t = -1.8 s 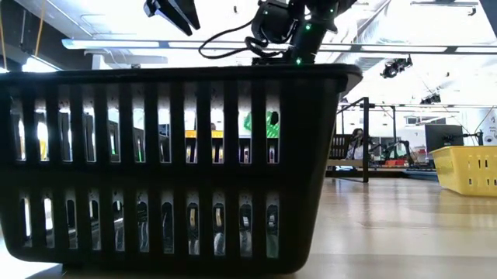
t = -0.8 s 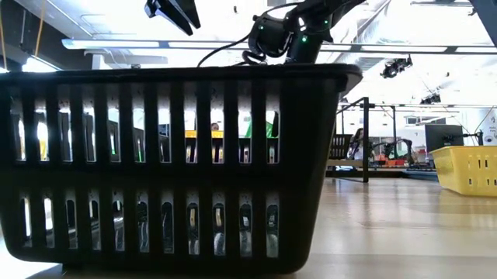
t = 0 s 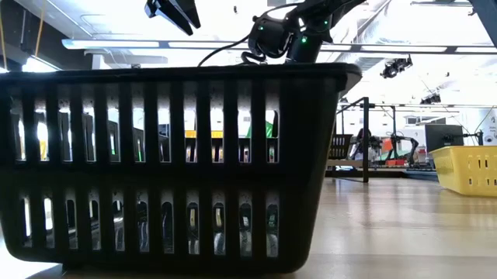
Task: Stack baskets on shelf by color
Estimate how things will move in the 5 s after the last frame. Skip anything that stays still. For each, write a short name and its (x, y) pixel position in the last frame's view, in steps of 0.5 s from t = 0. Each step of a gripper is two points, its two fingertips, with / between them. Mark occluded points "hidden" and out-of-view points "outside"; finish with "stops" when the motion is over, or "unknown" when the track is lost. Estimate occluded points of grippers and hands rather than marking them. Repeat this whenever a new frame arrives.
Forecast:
black plastic basket: (172, 167) (172, 167) (172, 167) (172, 167) (172, 167) (172, 167) (172, 167) (172, 167) (172, 167) (172, 167) (156, 152)
green plastic basket: (270, 133) (263, 144) stops
robot's left gripper: (192, 34)/(199, 29) (192, 34)/(199, 29) (193, 34)/(199, 27) (186, 16)/(188, 5) outside outside (132, 12)/outside (113, 59)/(138, 44) (123, 110)/(153, 99) (134, 157)/(166, 151) (172, 173)/(176, 172)
robot's right gripper: (274, 136)/(274, 135) (272, 135)/(273, 134) (278, 120)/(280, 119) (287, 108)/(290, 107) (292, 80)/(296, 81) (302, 41)/(304, 48) outside outside outside outside outside

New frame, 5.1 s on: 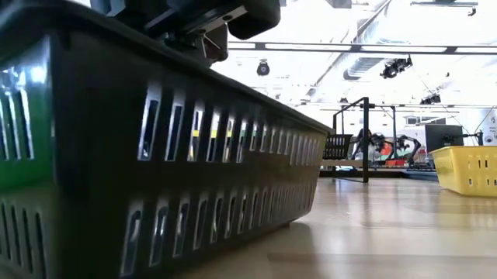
black plastic basket: (151, 149) (244, 95) (286, 69) (328, 44) (335, 33) (339, 41) (345, 54) (340, 59) (328, 57) (320, 52) (313, 50)
robot's left gripper: (178, 172)/(179, 172) (242, 122)/(243, 122) (273, 89)/(273, 89) (289, 80)/(289, 80) (298, 62)/(298, 62) (297, 60)/(297, 60) (296, 65)/(304, 57) (289, 75)/(301, 62) (269, 50)/(277, 40) (248, 38)/(253, 30) (243, 44)/(248, 38)
robot's right gripper: outside outside outside outside (362, 4)/(349, 19) (364, 35)/(363, 36) (364, 39)/(364, 39) (382, 47)/(382, 47) (352, 42)/(352, 42) (325, 42)/(325, 42) (320, 39)/(320, 39)

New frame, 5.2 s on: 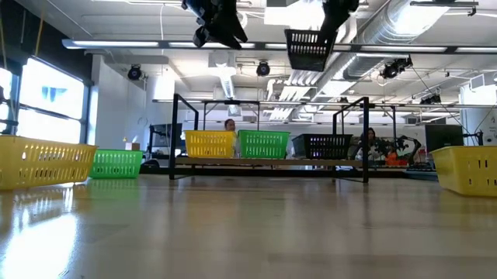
black plastic basket: (311, 50) (301, 76) (310, 107) (320, 124) (318, 126) (318, 129) (319, 135) (321, 141) stops
robot's left gripper: (240, 47)/(245, 41) (235, 52)/(241, 47) (235, 53)/(240, 47) (235, 53)/(240, 47) (235, 53)/(241, 47) (235, 53)/(241, 47) (235, 53)/(241, 47) (235, 53)/(241, 47) (222, 61)/(228, 56) (185, 67)/(189, 63) (144, 61)/(143, 55)
robot's right gripper: (318, 44)/(318, 44) (315, 73)/(315, 73) (326, 106)/(326, 106) (336, 120)/(336, 120) (333, 122)/(333, 122) (333, 122)/(332, 122) (328, 121)/(326, 120) (330, 131)/(329, 131) (322, 114)/(322, 115) (316, 110)/(316, 111) (310, 104)/(311, 105)

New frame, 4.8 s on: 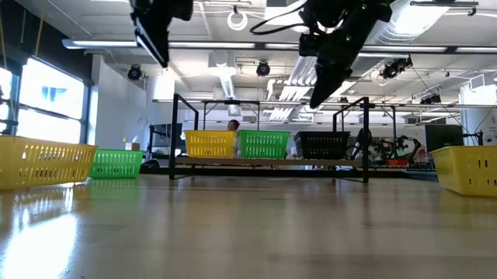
yellow plastic basket: (40, 162) (40, 162) (40, 162) (40, 162) (40, 162) (43, 153) (69, 115) (149, 64) (210, 37) (218, 73) (210, 109)
robot's left gripper: (165, 66)/(166, 62) (106, 63)/(99, 54) (46, 88)/(28, 79) (11, 121)/outside outside outside (43, 76)/(43, 76) (162, 23)/(162, 22) (216, 12)/(216, 12) (216, 73)/(216, 73) (208, 107)/(208, 107)
robot's right gripper: (311, 106)/(312, 107) (307, 101)/(310, 102) (306, 96)/(310, 98) (307, 96)/(309, 97) (310, 98)/(312, 99) (312, 99)/(314, 100) stops

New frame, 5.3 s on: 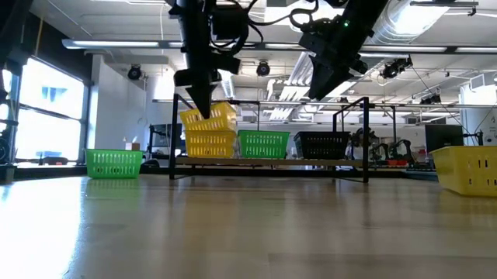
yellow plastic basket: (208, 119) (205, 126) (206, 131) (206, 136) (207, 140) stops
robot's left gripper: (207, 117)/(207, 117) (205, 124)/(205, 124) (208, 124)/(208, 124) (213, 108)/(213, 110) (209, 72)/(210, 72) (173, 59)/(178, 58) (141, 83)/(150, 82) (111, 119)/(124, 120) (85, 136)/(99, 139) (78, 153)/(94, 156) (85, 155)/(89, 156)
robot's right gripper: (311, 98)/(316, 99) (311, 98)/(316, 99) (311, 98)/(316, 99) (312, 99)/(316, 99) (310, 100)/(315, 101) (304, 102)/(307, 102) (306, 104)/(308, 104) (299, 101)/(301, 101) stops

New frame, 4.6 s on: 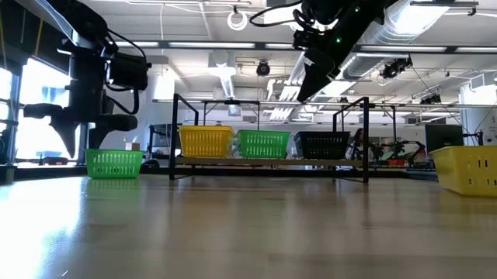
green plastic basket: (114, 164) (113, 164) (123, 130) (133, 96) (151, 61) (173, 25) (194, 47) (208, 70) (209, 87) (204, 93) (207, 91)
robot's left gripper: (75, 156)/(92, 158) (87, 155)/(88, 155) (93, 142)/(93, 142) (108, 104)/(108, 104) (128, 40)/(128, 40) (153, 26)/(153, 26) (175, 41)/(175, 41) (185, 70)/(185, 70) (184, 85)/(184, 85) (179, 89)/(179, 89) (179, 89)/(179, 89)
robot's right gripper: (298, 100)/(300, 100) (298, 99)/(299, 100) (295, 97)/(296, 97) (291, 89)/(293, 91) (291, 79)/(293, 82) (283, 58)/(284, 62) (286, 52)/(285, 58) (279, 16)/(275, 22) outside (239, 5)/(237, 10) (225, 47)/(225, 50)

